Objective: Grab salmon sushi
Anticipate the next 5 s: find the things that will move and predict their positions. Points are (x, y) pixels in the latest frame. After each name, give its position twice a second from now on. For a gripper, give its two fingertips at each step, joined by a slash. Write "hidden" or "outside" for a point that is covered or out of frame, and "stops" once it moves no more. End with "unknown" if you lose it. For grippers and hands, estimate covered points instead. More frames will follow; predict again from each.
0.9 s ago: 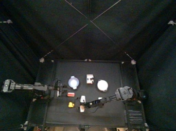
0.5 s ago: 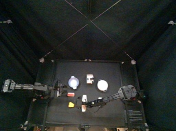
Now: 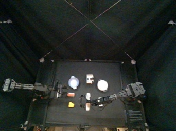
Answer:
left gripper: (68, 88)/(67, 93) (68, 89)/(68, 94) (68, 89)/(68, 94) (68, 89)/(68, 94) (69, 91)/(68, 96) (70, 92)/(69, 96) (70, 91)/(69, 97) stops
right gripper: (79, 98)/(79, 106) (84, 95)/(83, 103) (91, 90)/(89, 97) (97, 84)/(95, 91) (99, 83)/(97, 90) (101, 83)/(99, 91) stops

